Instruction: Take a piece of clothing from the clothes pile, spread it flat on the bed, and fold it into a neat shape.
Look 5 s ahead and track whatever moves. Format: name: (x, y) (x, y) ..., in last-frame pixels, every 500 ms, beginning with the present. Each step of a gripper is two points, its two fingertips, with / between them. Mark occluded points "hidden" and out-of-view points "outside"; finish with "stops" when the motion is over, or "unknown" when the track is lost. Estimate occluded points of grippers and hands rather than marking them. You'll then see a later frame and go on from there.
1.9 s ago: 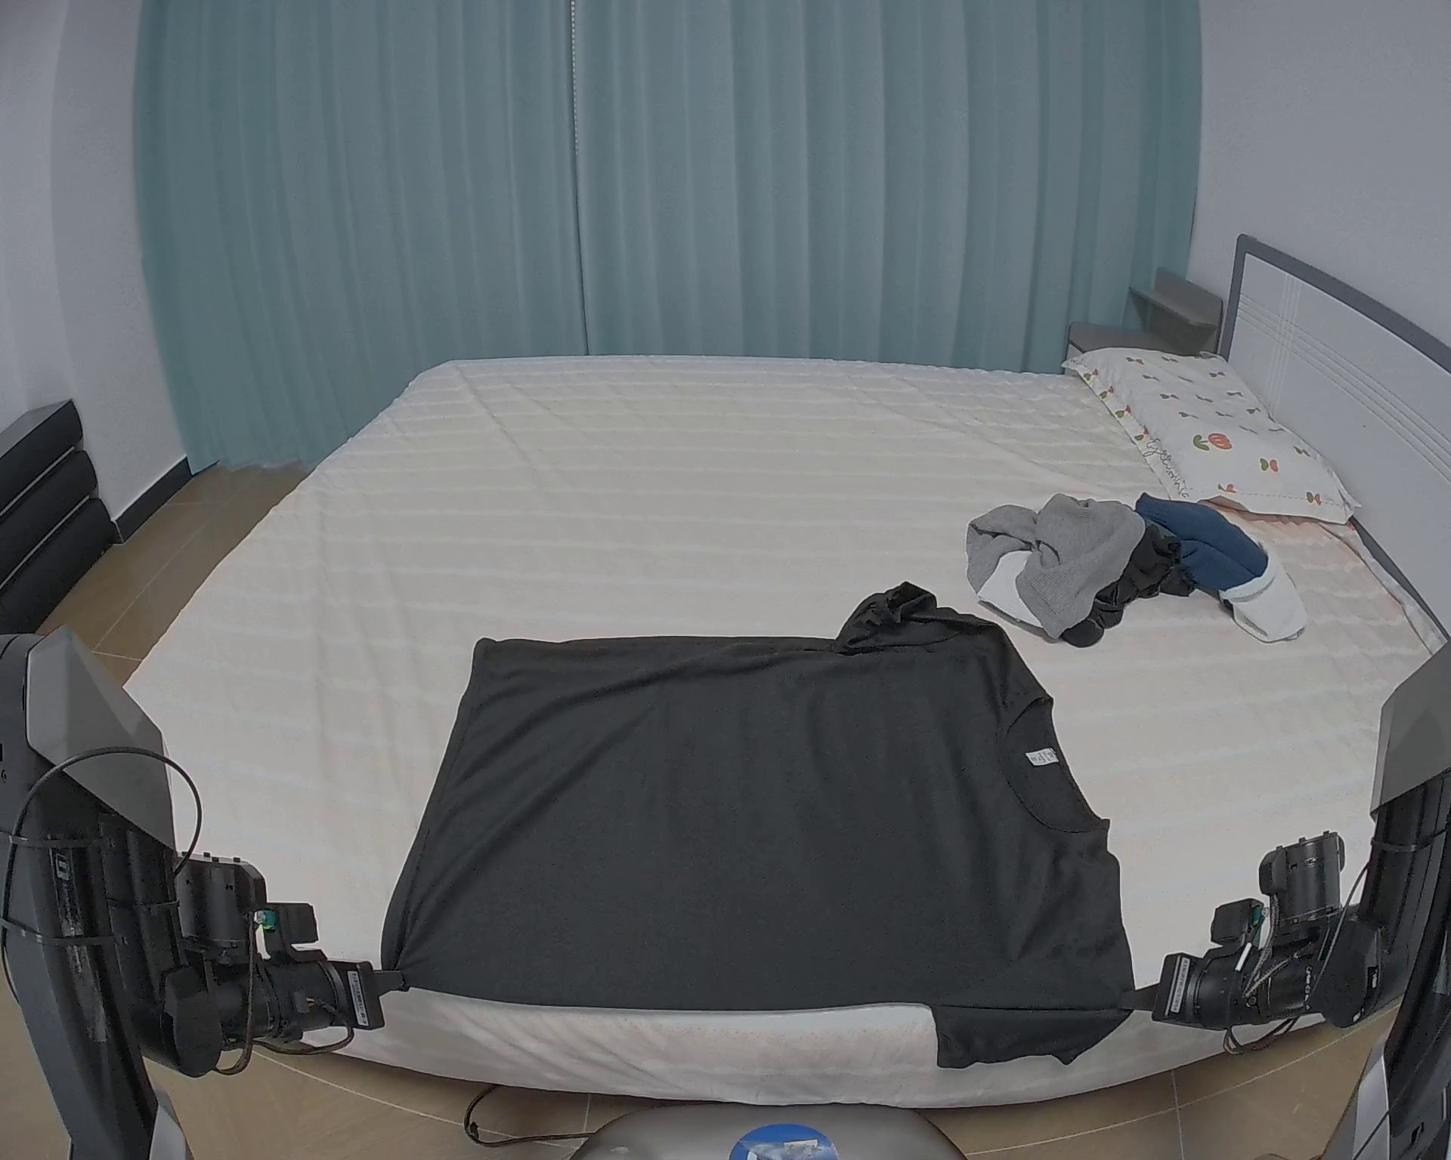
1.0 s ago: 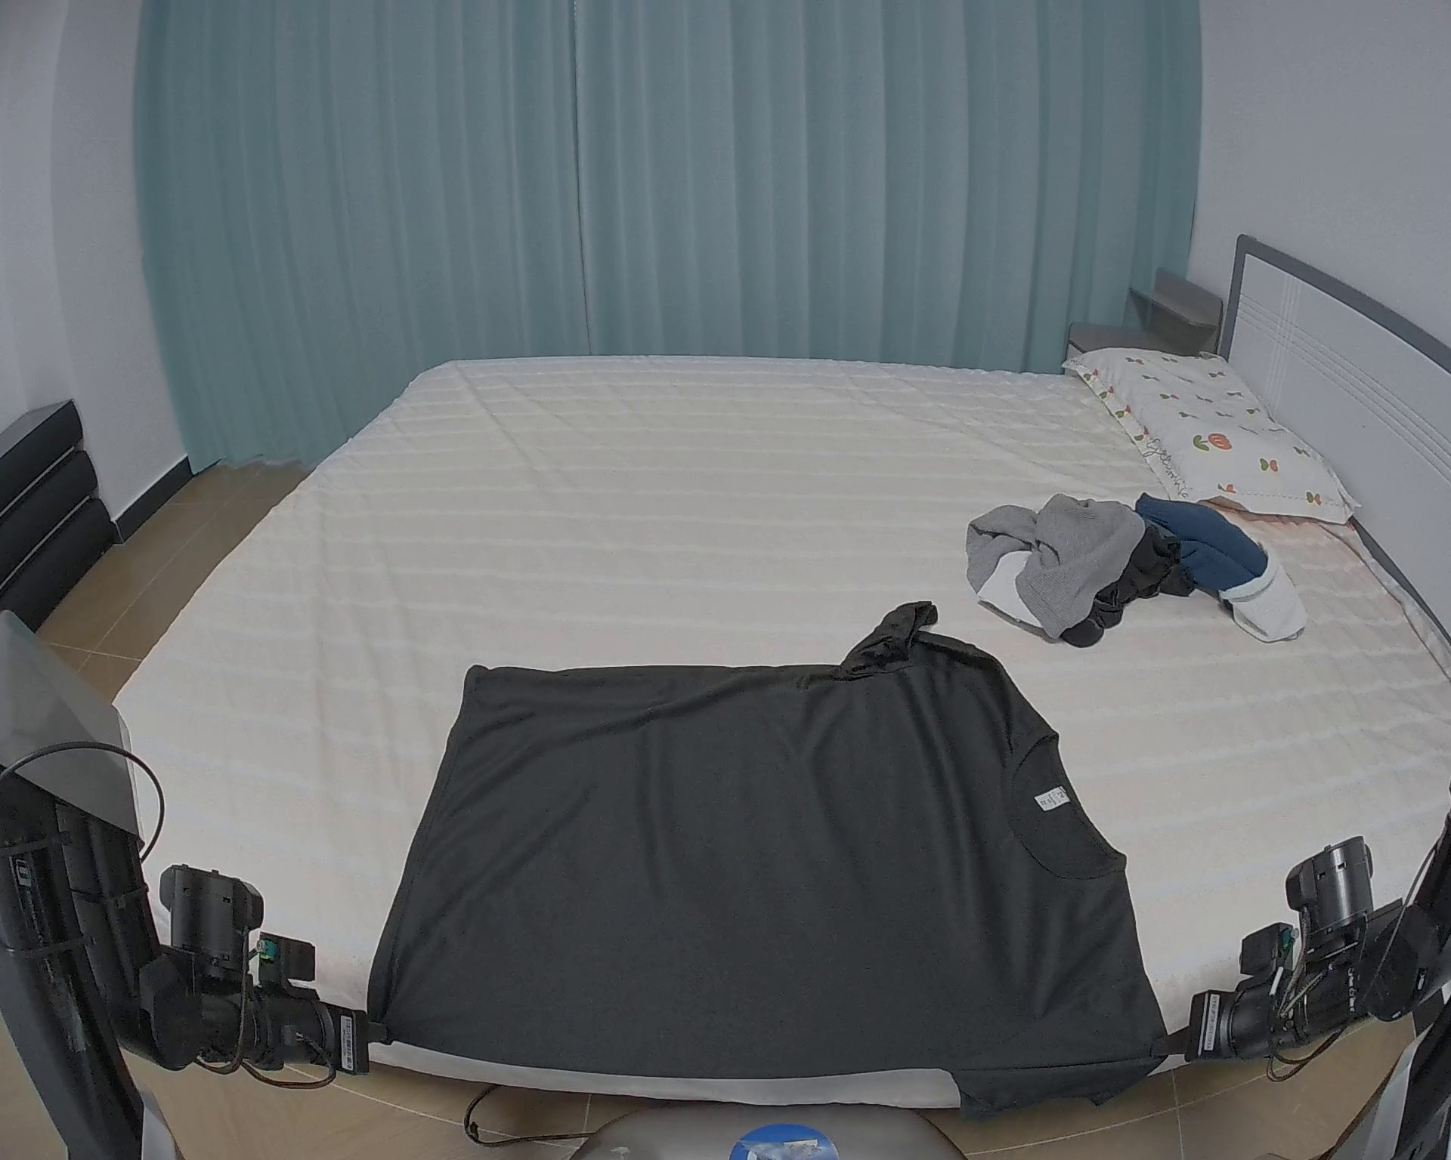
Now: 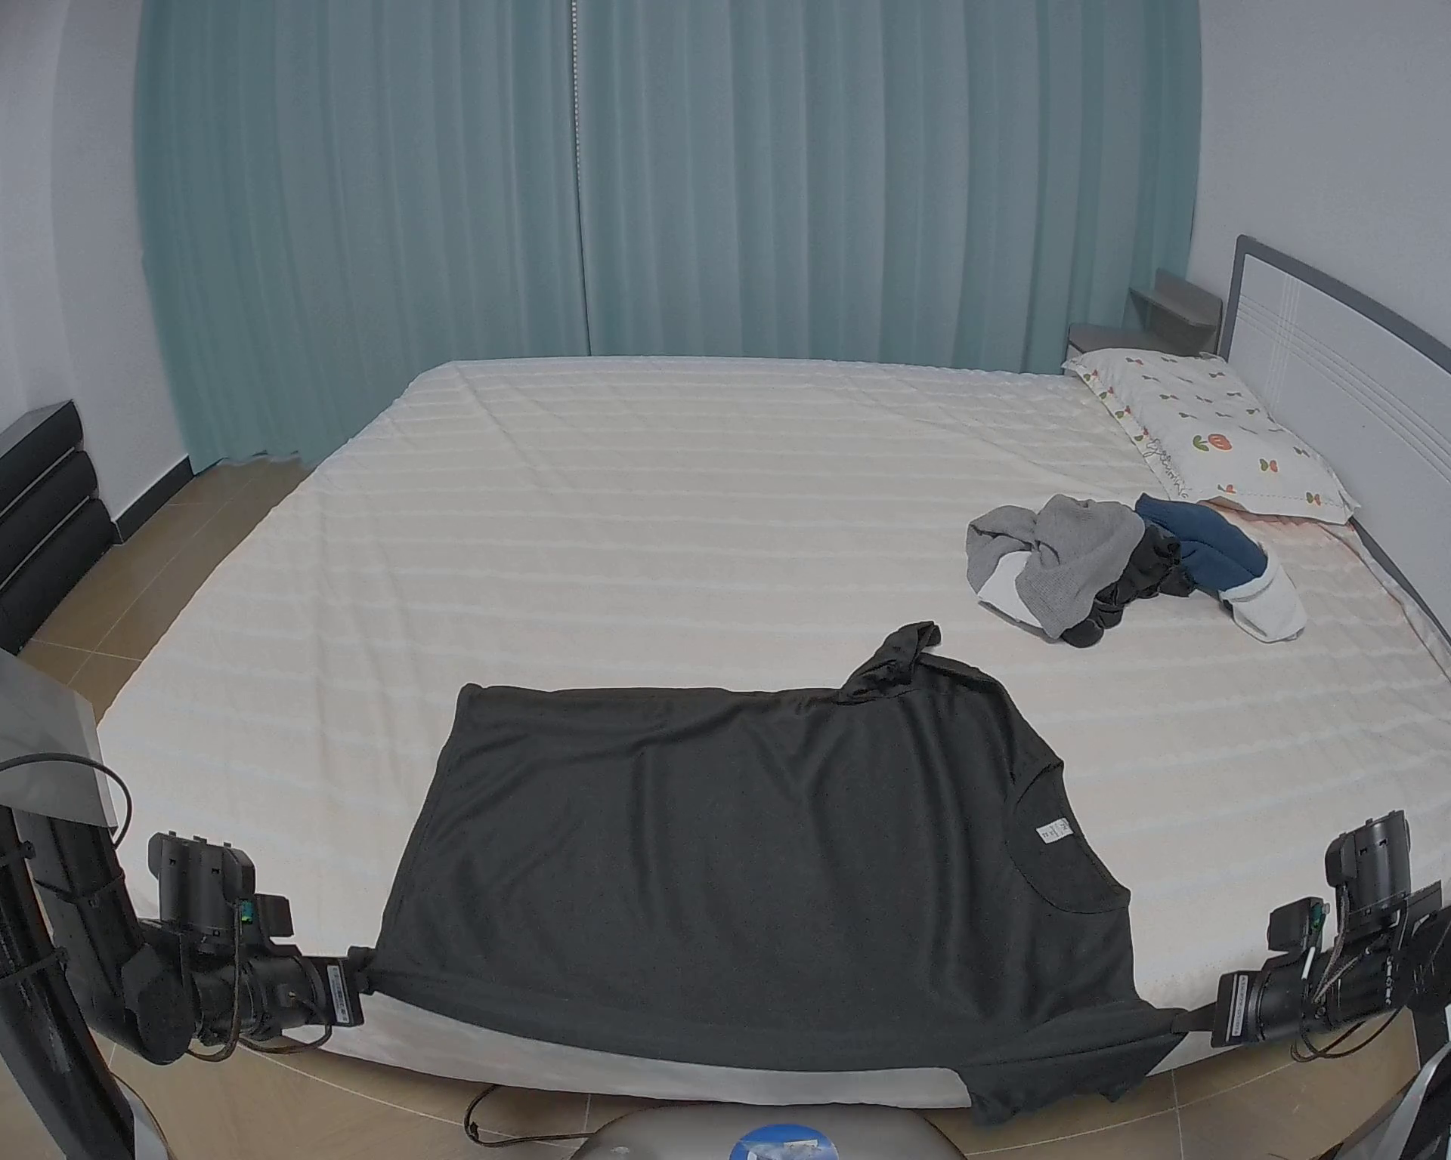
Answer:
black T-shirt: (780, 877) (776, 857) (773, 842) (771, 835) (771, 836) (773, 843) (772, 842) (771, 838) stops
robot's left gripper: (354, 982)/(359, 983) (366, 913)/(371, 913) (372, 897)/(377, 895) (392, 857)/(396, 854) (391, 857)/(396, 855) (386, 910)/(392, 908) (375, 865)/(380, 863) (377, 862)/(383, 860) (382, 859)/(387, 857) (398, 839)/(403, 837) (418, 830)/(424, 827)
robot's right gripper: (1182, 1013)/(1185, 1013) (1177, 923)/(1181, 923) (1175, 903)/(1179, 903) (1152, 862)/(1156, 863) (1151, 840)/(1155, 842) (1172, 904)/(1175, 904) (1155, 879)/(1158, 881) (1142, 866)/(1146, 867) (1152, 857)/(1156, 858) (1136, 836)/(1139, 837) (1098, 822)/(1102, 824)

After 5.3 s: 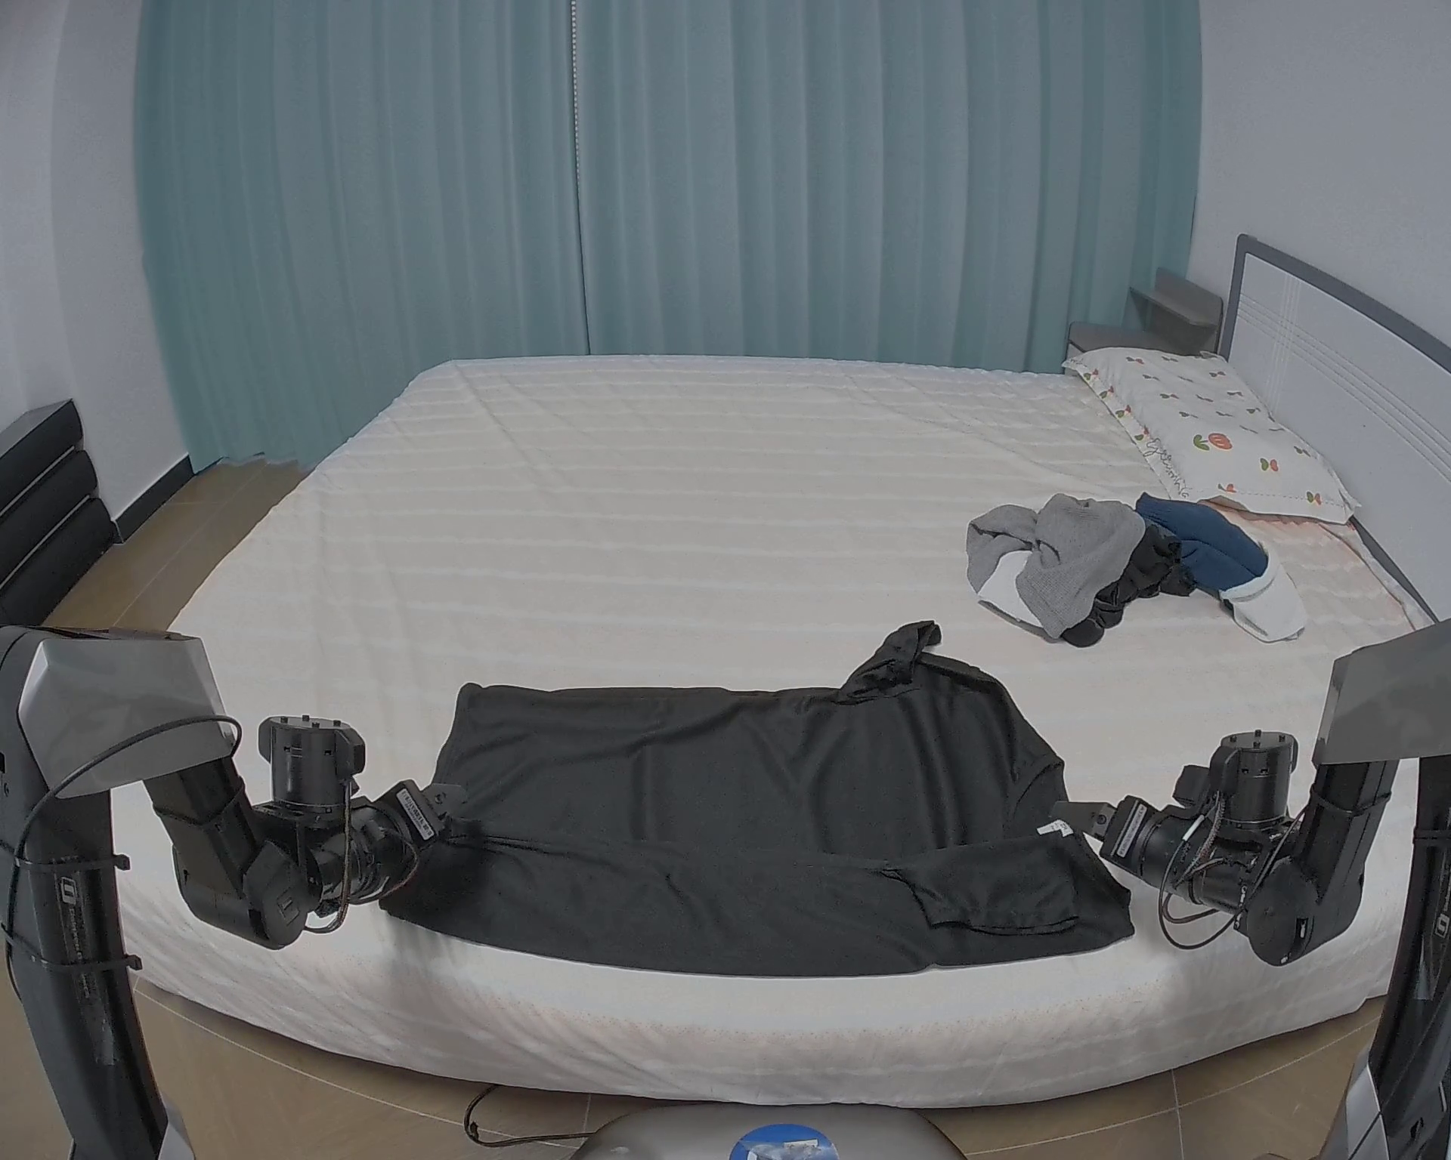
black T-shirt: (766, 829) (766, 829) (766, 850) (748, 862) (730, 874) stops
robot's left gripper: (395, 843)/(460, 796) (381, 834)/(440, 771) (377, 834)/(428, 765) (379, 863)/(431, 795) (362, 852)/(423, 788) (405, 922)/(480, 876) (380, 875)/(445, 822) (361, 864)/(420, 804) (354, 849)/(416, 795) (383, 844)/(386, 841) (379, 861)/(382, 858)
robot's right gripper: (1061, 798)/(1116, 832) (1066, 792)/(1106, 849) (1067, 806)/(1104, 867) (1066, 810)/(1103, 871) (1065, 812)/(1103, 872) (1060, 824)/(1099, 882) (1058, 828)/(1098, 886) (1056, 833)/(1096, 890) (1057, 829)/(1099, 885) (1065, 829)/(1116, 876) (1031, 837)/(1085, 880)

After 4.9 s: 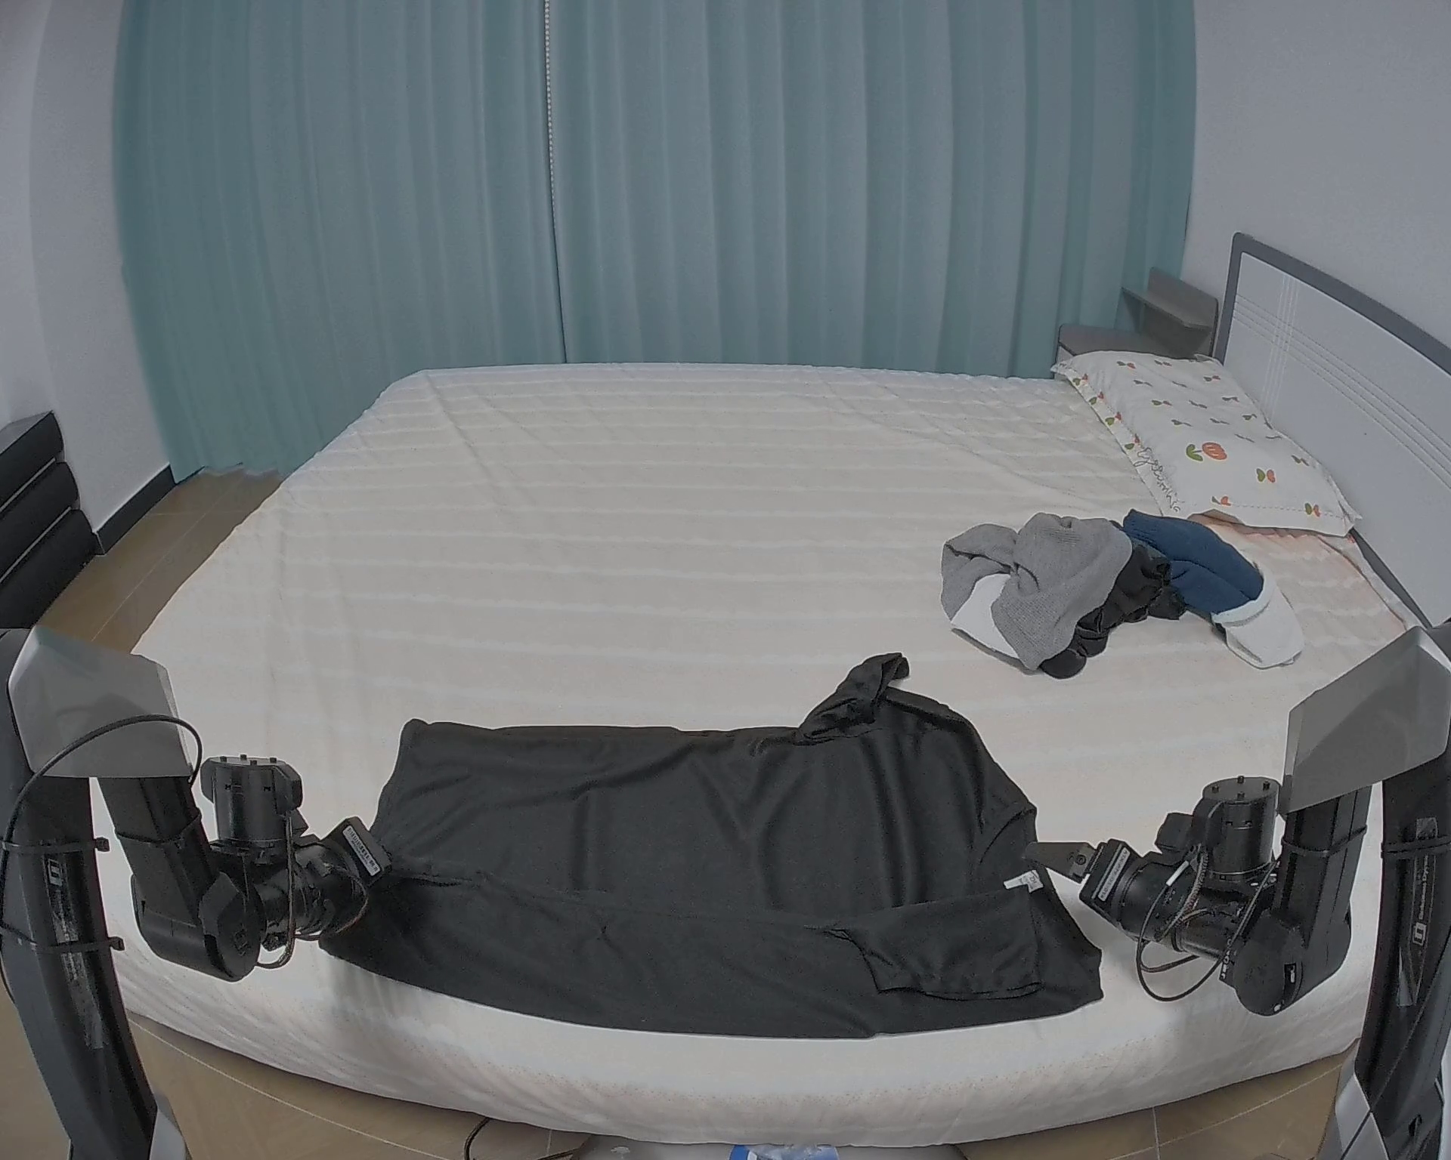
black T-shirt: (723, 877) (723, 877) (723, 877) (723, 877) (723, 877) (723, 877) (723, 876) (723, 875) (723, 875) (723, 875) (725, 841)
robot's left gripper: (379, 860)/(382, 857) (378, 864)/(381, 862) (377, 865)/(381, 862) (377, 865)/(380, 862) (376, 865)/(380, 862) (377, 866)/(380, 863) (365, 865)/(368, 862) (355, 853)/(359, 850) (355, 858)/(369, 847) (319, 859)/(381, 806) (340, 897)/(395, 831)
robot's right gripper: (1036, 839)/(1090, 883) (1016, 839)/(1080, 866) (992, 845)/(1058, 866) (991, 836)/(1058, 857) (969, 865)/(1038, 882) (996, 898)/(1001, 899) (1021, 852)/(1025, 853) (1032, 830)/(1035, 832) (1021, 852)/(1028, 855) (1031, 825)/(1083, 873) (1063, 819)/(1096, 893)

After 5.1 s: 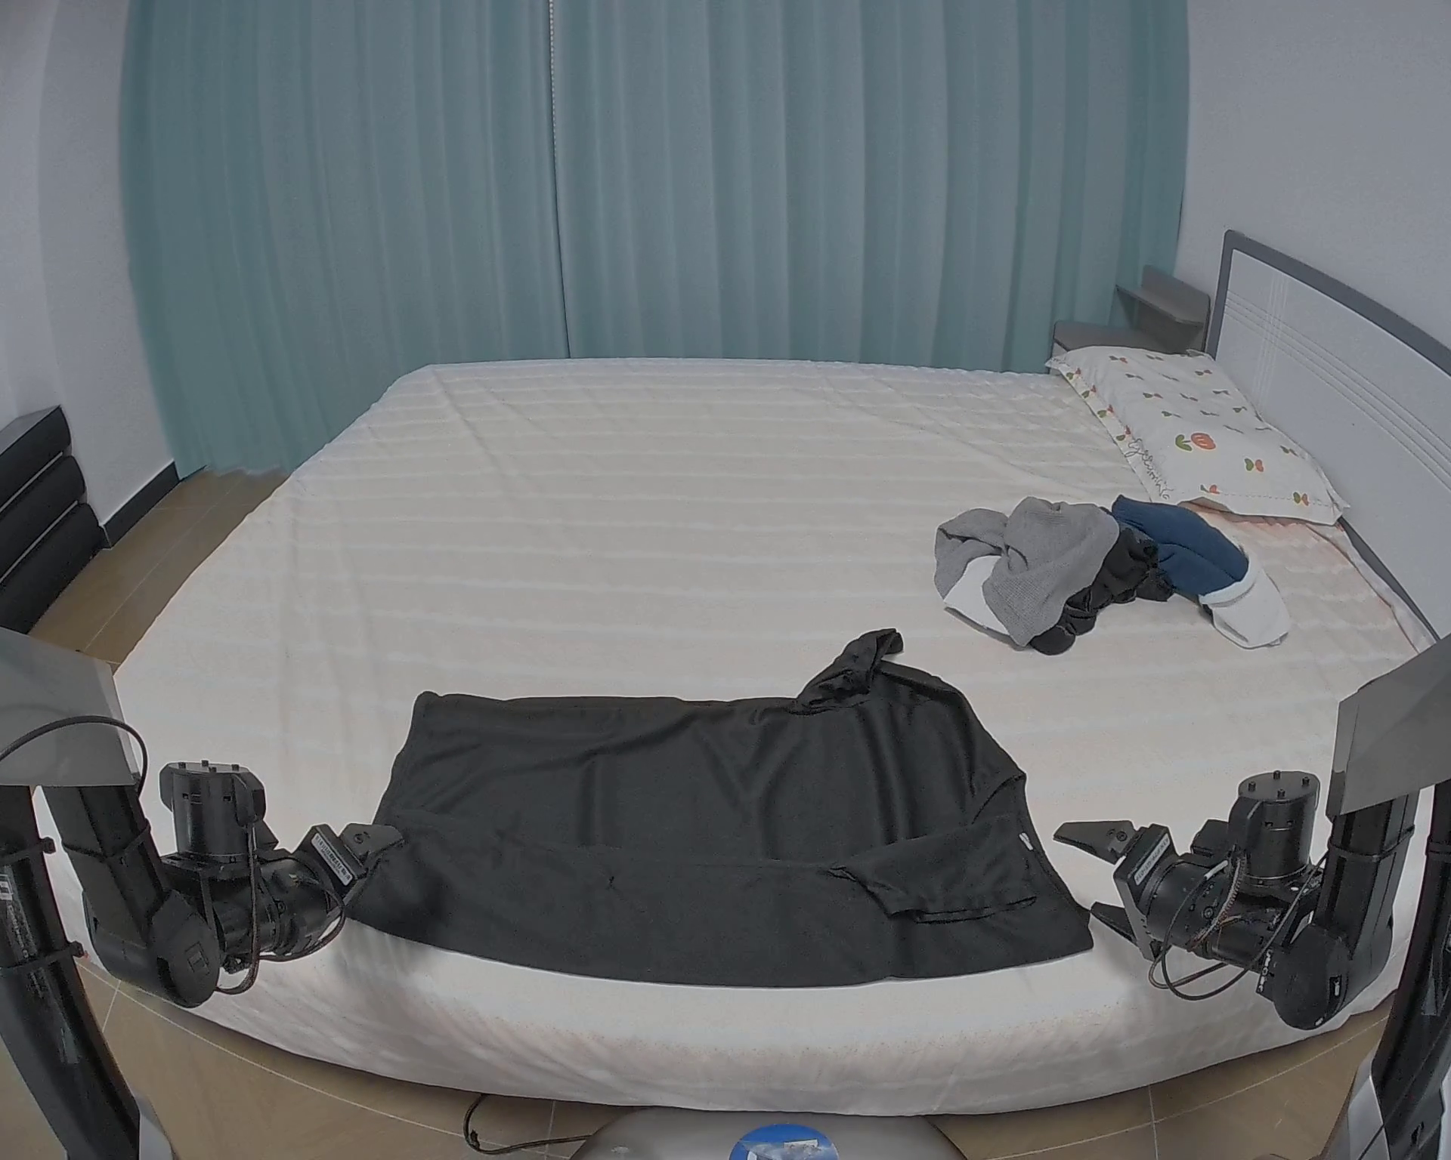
robot's left gripper: (343, 905)/(397, 839) (350, 926)/(405, 863) (368, 894)/(376, 886) (367, 902)/(370, 898) (368, 903)/(371, 900) (363, 909)/(366, 906) (345, 905)/(349, 902) (336, 910)/(340, 907) (340, 936)/(344, 933) (315, 961)/(377, 918) (293, 919)/(360, 868)
robot's right gripper: (1064, 822)/(1097, 897) (1061, 837)/(1096, 910) (1038, 878)/(1084, 940) (1012, 904)/(1067, 960) (1020, 882)/(1058, 921) (1056, 903)/(1059, 907) (1069, 898)/(1072, 901) (1079, 895)/(1082, 899) (1078, 927)/(1081, 930) (1044, 912)/(1104, 961) (1097, 831)/(1149, 890)

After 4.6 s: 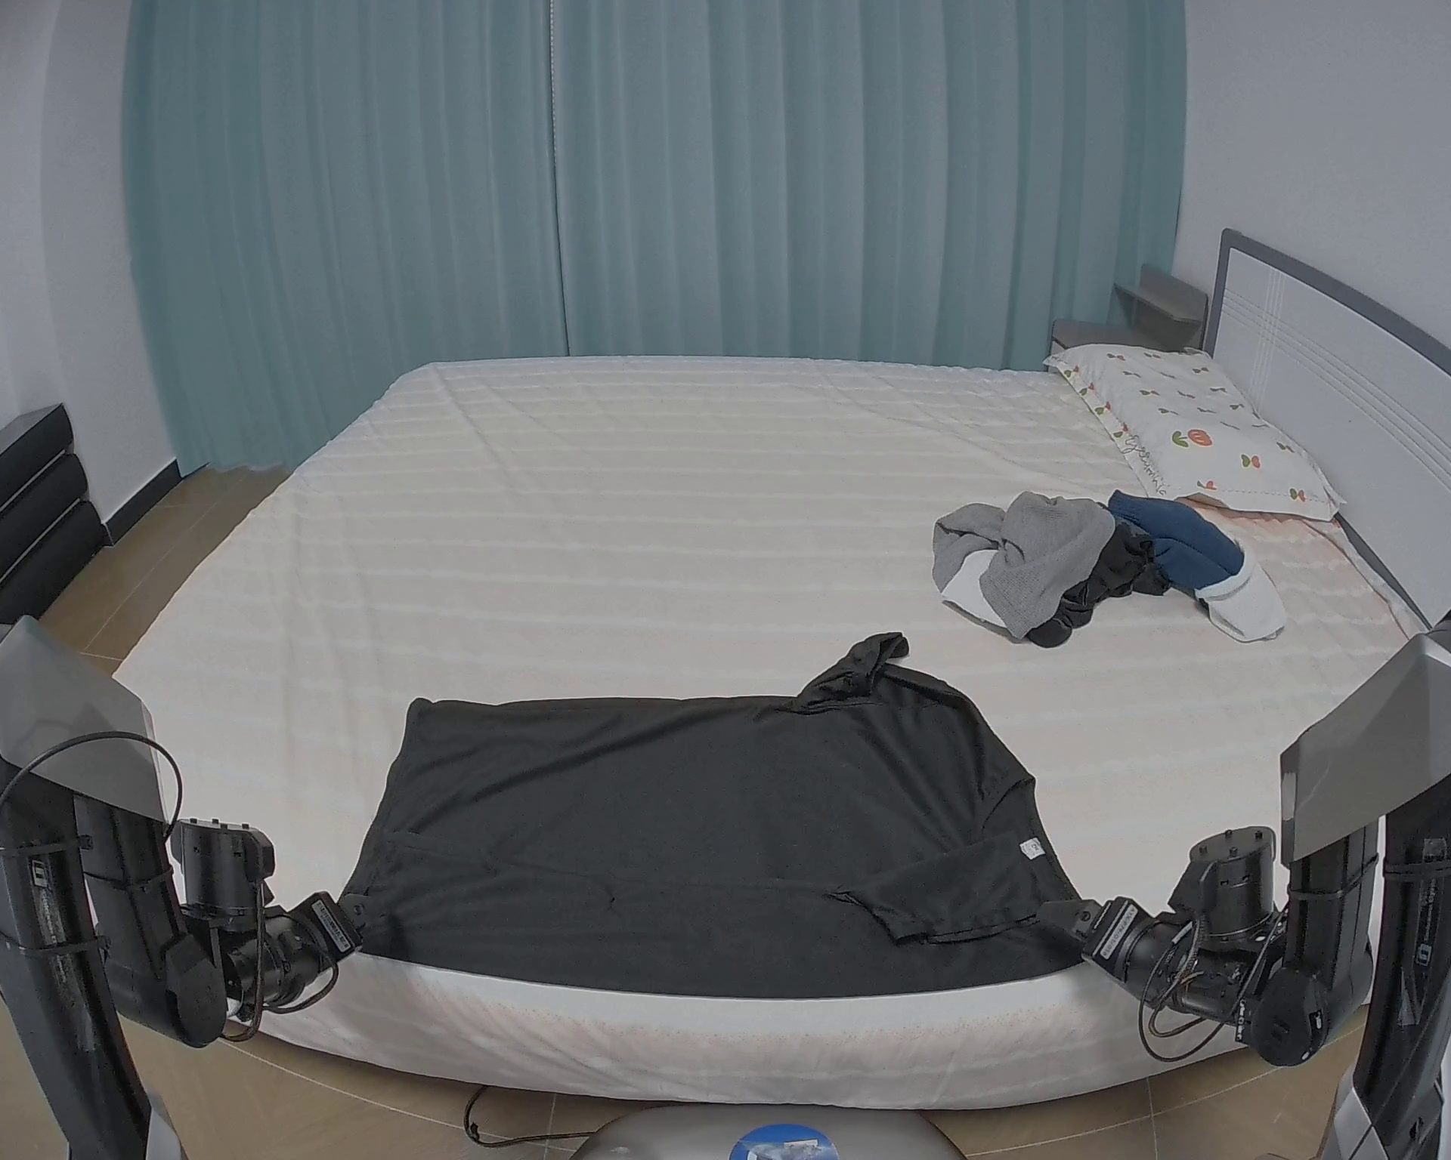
black T-shirt: (725, 843) (725, 843) (755, 843) (757, 884) (755, 909) stops
robot's left gripper: (308, 957)/(377, 909) (288, 915)/(353, 861) (285, 908)/(346, 850) (299, 896)/(357, 835) (311, 852)/(365, 787) (354, 772)/(409, 709) (407, 759)/(467, 709) (426, 765)/(455, 742) (415, 738)/(418, 734) stops
robot's right gripper: (1048, 901)/(1109, 952) (1103, 824)/(1153, 885) (1113, 809)/(1159, 873) (1106, 818)/(1151, 880) (1092, 825)/(1131, 894) (1086, 836)/(1124, 904) (1070, 857)/(1112, 922) (1069, 861)/(1112, 926) (1047, 814)/(1100, 866) (980, 713)/(1052, 745) (940, 692)/(1019, 702)

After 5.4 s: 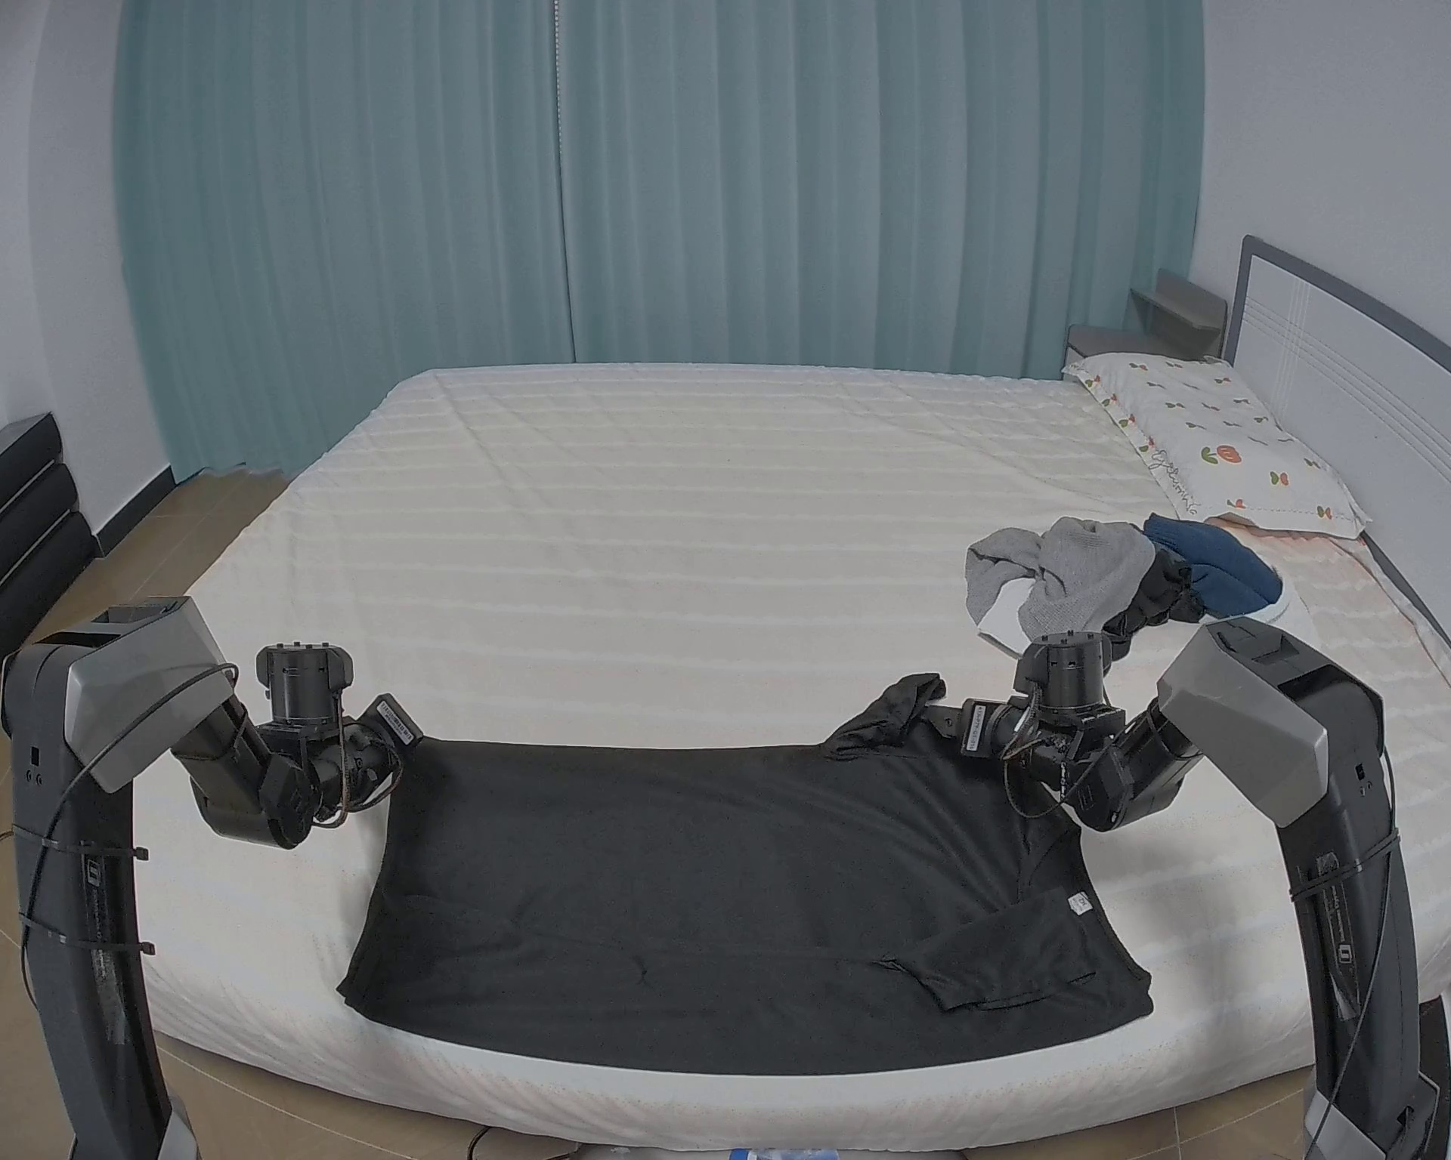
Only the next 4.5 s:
black T-shirt: (753, 899) (749, 894) (745, 889) (741, 884) (741, 884) (745, 900) (748, 917) (751, 931) (752, 941) (753, 948)
robot's left gripper: (404, 740)/(407, 737) (406, 743)/(409, 740) (398, 730)/(402, 727) (391, 721)/(394, 717) (389, 718)/(392, 715) (389, 745)/(393, 742) (385, 778)/(390, 776) (374, 819)/(379, 819) (370, 874)/(375, 875) (368, 887)/(374, 888)
robot's right gripper: (937, 699)/(1011, 709) (985, 697)/(989, 698) (1013, 669)/(1016, 671) (1035, 661)/(1039, 663) (1045, 661)/(1048, 664) (1044, 707)/(1048, 709) (1048, 751)/(1052, 753) (1063, 790)/(1067, 792) (1066, 843)/(1070, 844) (1082, 851)/(1086, 851)

